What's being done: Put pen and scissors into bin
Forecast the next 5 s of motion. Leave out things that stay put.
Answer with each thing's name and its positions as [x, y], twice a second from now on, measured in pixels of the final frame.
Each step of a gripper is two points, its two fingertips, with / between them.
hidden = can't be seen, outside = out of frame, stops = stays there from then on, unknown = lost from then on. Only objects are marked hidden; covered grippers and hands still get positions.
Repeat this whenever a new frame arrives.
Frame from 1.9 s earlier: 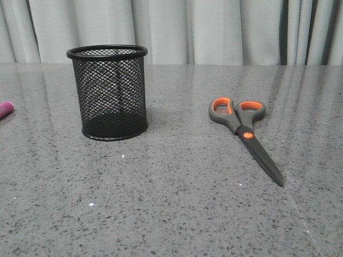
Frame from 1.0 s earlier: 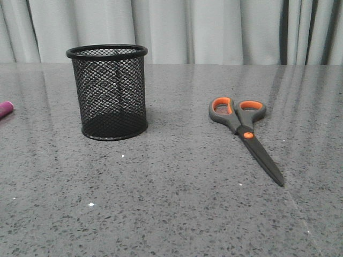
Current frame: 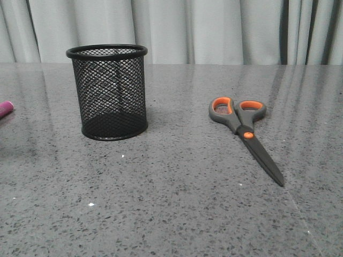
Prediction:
pink pen: [5, 109] [5, 109] hidden [11, 111] [15, 7] [72, 9] [107, 32] [120, 51] [117, 65] [114, 77] [113, 79]
left gripper: outside [9, 111]/[0, 111] [9, 117]/[0, 115] [4, 118]/[0, 112] [12, 15]/[5, 8] outside [139, 32]/[137, 19] [139, 33]/[138, 20] outside outside outside

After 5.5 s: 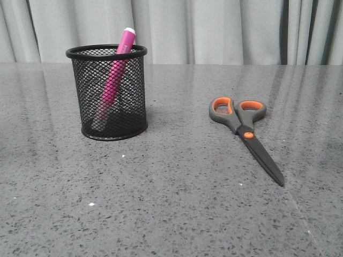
grey and orange scissors: [245, 130] [245, 130] [245, 130] [246, 130] [248, 128] [255, 97] [254, 10] [171, 9] [116, 12] [104, 24] [103, 41]
right gripper: outside outside outside [225, 126]/[264, 122] [222, 129]/[256, 125] [233, 120]/[255, 116] outside outside outside [94, 9]/[109, 9] [92, 33]/[108, 33]

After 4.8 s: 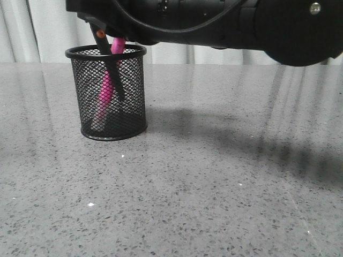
grey and orange scissors: [100, 32] [104, 42] [105, 43] [99, 47] [87, 52] stops
right gripper: [87, 20]/[104, 20] [95, 36]/[111, 35] [96, 38]/[114, 37] outside outside outside outside outside outside outside outside

